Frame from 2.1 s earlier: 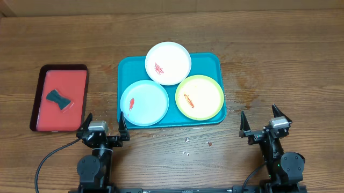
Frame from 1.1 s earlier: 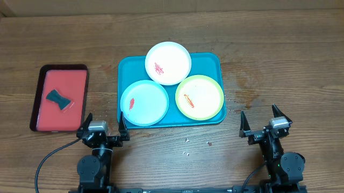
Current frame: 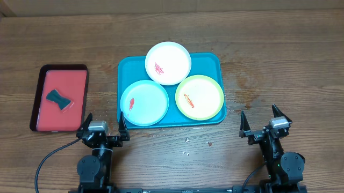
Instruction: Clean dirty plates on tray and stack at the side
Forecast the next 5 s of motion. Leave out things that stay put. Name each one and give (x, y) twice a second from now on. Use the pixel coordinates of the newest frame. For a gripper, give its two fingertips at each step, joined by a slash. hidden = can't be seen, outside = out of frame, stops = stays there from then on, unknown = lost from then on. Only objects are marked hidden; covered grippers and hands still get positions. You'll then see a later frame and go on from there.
robot's left gripper: (91, 115)/(120, 113) (94, 113)/(122, 112) (113, 107)/(129, 117) (91, 112)/(117, 108) (75, 101)/(103, 86) (29, 104)/(49, 80) (37, 101)/(53, 80) (47, 104)/(60, 88) (51, 106)/(61, 94) (59, 111)/(65, 104) (58, 119)/(73, 100)

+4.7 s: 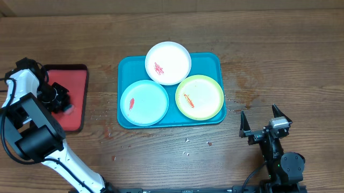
robot's left gripper: (61, 110)/(67, 104) (65, 114)/(70, 107) (57, 112)/(71, 94) (54, 96)/(60, 89) (52, 110)/(69, 92) (63, 113)/(67, 109) (65, 111)/(65, 110) (52, 103)/(64, 91) (52, 111)/(69, 93) (60, 111)/(67, 104) (50, 109)/(67, 92)

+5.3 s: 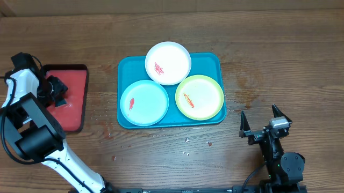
green and pink sponge: (59, 98) (59, 99) (59, 98) (55, 91) (50, 83) (54, 89) (58, 95) (86, 86) (128, 81) (149, 104) (144, 102)
robot's left gripper: (48, 102)/(60, 92) (55, 103)/(62, 97) (54, 103)/(63, 95) (60, 101)/(60, 101) (42, 72)/(42, 72) (61, 95)/(61, 95) (55, 91)/(56, 91) (61, 64)/(61, 64) (139, 84)/(139, 84) (148, 104)/(148, 104) (133, 100)/(153, 95)

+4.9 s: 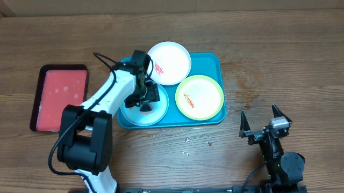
robot's left gripper: (135, 103)/(153, 98) (100, 82)/(125, 69) (100, 89)/(124, 76) (102, 90)/(126, 77) (102, 91)/(126, 78) (102, 92)/(127, 79) (102, 91)/(127, 78) (105, 90)/(130, 79) (133, 99)/(144, 96) (138, 101)/(148, 97) (136, 102)/(147, 98)
robot's right gripper: (241, 111)/(272, 104) (241, 111)/(272, 104) (227, 129)/(254, 104) (215, 84)/(235, 66) (176, 88)/(201, 87) (167, 78)/(178, 77) (165, 91)/(174, 89) (165, 98)/(172, 96) (168, 98)/(171, 98) stops

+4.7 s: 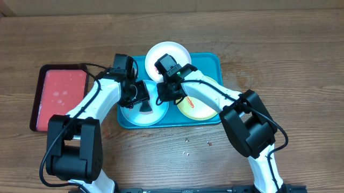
green and pink sponge: (144, 101) (143, 102) (135, 103) (128, 102) (135, 98) (126, 101) (107, 103) (87, 104) (67, 106) stops
light blue plate: (145, 103) (145, 103) (143, 103) (141, 102) (142, 102) (142, 101) (145, 90) (148, 77) (151, 63) (170, 56) (194, 48)
robot's left gripper: (137, 100)/(147, 96) (138, 104)/(145, 101) (130, 104)/(131, 103) (124, 97)/(124, 97) (143, 98)/(143, 98) (118, 99)/(118, 99) (87, 90)/(87, 89) (59, 104)/(59, 104) stops
robot's right gripper: (167, 98)/(171, 98) (167, 98)/(171, 97) (167, 98)/(171, 98) (167, 99)/(170, 98) (167, 99)/(170, 98) (167, 99)/(169, 98) (167, 87)/(167, 87) (167, 59)/(167, 59) (165, 55)/(165, 55) (163, 67)/(163, 67) (226, 45)/(226, 45)

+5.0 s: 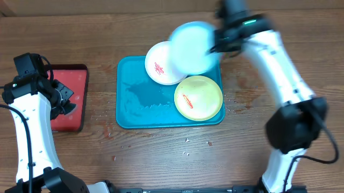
green and pink sponge: (67, 105) (67, 105) (68, 105) (68, 105) (69, 105) (69, 105) (69, 105) (90, 98) (115, 89) (138, 84) (143, 91)
light blue plate: (194, 48) (215, 53) (235, 58) (252, 62) stops
white plate: (168, 63) (168, 63) (168, 63) (168, 63) (168, 63) (160, 73) (150, 87) (147, 90) (145, 90) stops
robot's left gripper: (61, 103)/(61, 103) (61, 103)/(61, 103) (61, 102)/(61, 102) (62, 102)/(62, 102) (63, 103)/(63, 103) (63, 102)/(63, 102) (63, 102)/(63, 102) (64, 102)/(64, 101) (99, 85)/(100, 85) (142, 79)/(142, 78) (143, 87)/(143, 87)
robot's right gripper: (226, 45)/(226, 45) (276, 59)/(277, 59) (271, 66)/(281, 70) (209, 40)/(229, 40) (181, 60)/(195, 54) (185, 65)/(186, 64) (163, 82)/(171, 77) (167, 81)/(169, 79) (174, 90)/(174, 90) (168, 91)/(168, 91) (169, 91)/(169, 91)

